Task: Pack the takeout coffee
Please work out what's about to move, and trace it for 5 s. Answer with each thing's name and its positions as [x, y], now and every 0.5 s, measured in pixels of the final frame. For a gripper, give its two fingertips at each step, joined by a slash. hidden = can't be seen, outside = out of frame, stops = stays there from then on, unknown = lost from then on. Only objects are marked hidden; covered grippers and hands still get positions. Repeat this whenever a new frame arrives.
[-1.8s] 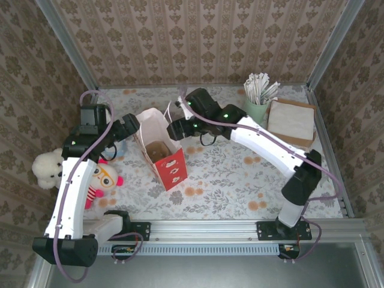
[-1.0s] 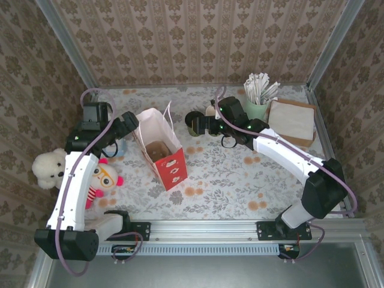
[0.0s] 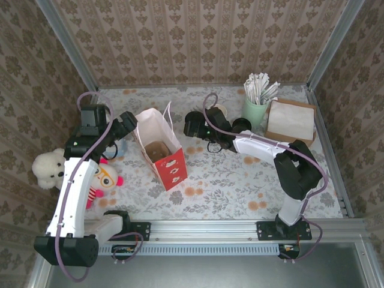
green coffee cup with black lid: [194, 123] [194, 123] [194, 123] [194, 123] [195, 123] [193, 125] [204, 133] [221, 144] [228, 148] [231, 149] [230, 151]
robot's left gripper: [112, 134]/[131, 120] [110, 134]/[130, 121] [109, 137]/[129, 124] [106, 138]/[127, 126] [107, 139]/[128, 127] [106, 139]/[128, 128] [112, 135]/[133, 126] stops
robot's right gripper: [188, 128]/[206, 132] [191, 123]/[208, 127] [186, 118]/[204, 120] [185, 120]/[203, 117] [187, 121]/[202, 119] [185, 122]/[200, 120] [186, 133]/[202, 131] [216, 138]/[233, 142] [221, 144]/[241, 152] [228, 148]/[249, 146] [221, 151]/[240, 146]

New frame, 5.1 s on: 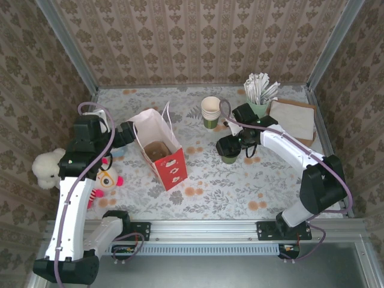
robot's left gripper: [108, 134]/[131, 127] [106, 133]/[129, 127] [106, 133]/[129, 126] [108, 131]/[130, 125] [106, 133]/[129, 126] [102, 136]/[126, 129] [102, 138]/[126, 131] [102, 138]/[126, 131] [102, 138]/[126, 131] [102, 138]/[126, 131] [119, 139]/[134, 133]
robot's right gripper: [221, 150]/[240, 144] [222, 155]/[237, 144] [224, 149]/[242, 145] [221, 148]/[241, 154] [223, 152]/[245, 155] [222, 157]/[244, 154] [224, 158]/[245, 151] [223, 158]/[244, 150] [224, 158]/[243, 150] [226, 157]/[243, 151] [227, 154]/[245, 148]

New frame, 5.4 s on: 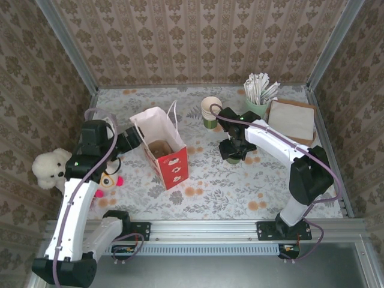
red and white paper bag: [163, 147] [171, 147] [180, 148] [184, 142] [189, 140] [191, 141] [190, 141] [190, 142] stops
green coffee cup with black lid: [233, 152] [235, 151] [237, 151] [237, 149] [239, 147] [242, 134] [230, 118] [197, 118] hidden hidden hidden
robot's left gripper: [123, 140]/[139, 133] [133, 143]/[142, 137] [157, 138]/[160, 136] [167, 130]/[167, 130] [169, 131]/[171, 130] [140, 137]/[158, 126] [125, 125]/[143, 114] [139, 98]/[158, 94] [142, 102]/[161, 99] [154, 122]/[165, 120] [159, 127]/[160, 127]
robot's right gripper: [228, 155]/[246, 150] [227, 154]/[245, 149] [230, 155]/[248, 150] [232, 153]/[251, 149] [231, 152]/[250, 148] [242, 135]/[263, 132] [228, 119]/[251, 111] [196, 119]/[218, 109] [181, 131]/[202, 121] [178, 135]/[199, 125] [178, 139]/[198, 131]

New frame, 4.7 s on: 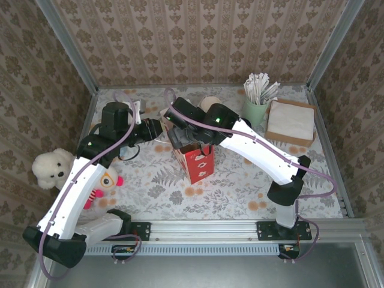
red and white paper bag: [190, 143] [188, 145] [187, 146] [186, 147] [185, 150] [185, 151] [185, 152] stops
robot's left gripper: [158, 127]/[162, 126] [159, 127]/[159, 127] [164, 129]/[164, 129] [138, 114]/[153, 113] [149, 108]/[163, 115] [159, 114]/[161, 115] [162, 116]/[165, 118] [161, 117]/[163, 118] [133, 129]/[149, 129] [151, 154]/[151, 154] [155, 146]/[161, 145]
robot's right gripper: [177, 136]/[198, 127] [180, 138]/[200, 131] [178, 144]/[197, 136] [172, 147]/[192, 138] [170, 150]/[189, 142] [177, 151]/[196, 142] [179, 155]/[196, 144] [181, 153]/[198, 144] [181, 153]/[199, 144] [182, 153]/[200, 143] [186, 154]/[203, 144]

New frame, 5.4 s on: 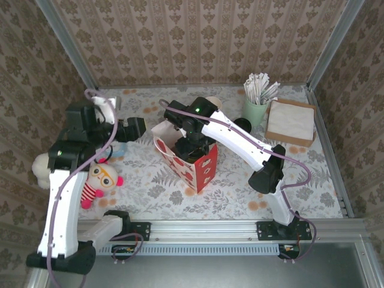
robot's left gripper: [124, 122]/[144, 122] [158, 114]/[171, 122] [166, 117]/[169, 119] stops
robot's right gripper: [187, 156]/[204, 146] [186, 160]/[203, 149] [184, 161]/[200, 150] stops

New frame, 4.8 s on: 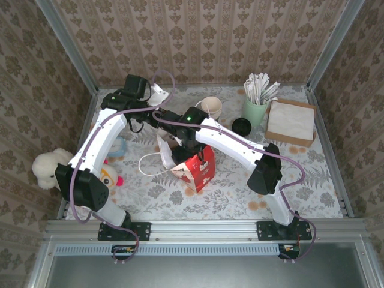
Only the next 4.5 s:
robot's left gripper: [169, 120]/[169, 120] [141, 119]/[158, 123] [139, 168]/[154, 170] [150, 160]/[150, 160] [151, 148]/[152, 148] [123, 120]/[143, 122] [150, 116]/[163, 124] [157, 122]/[163, 126] [159, 123]/[160, 124] [160, 122]/[160, 122]

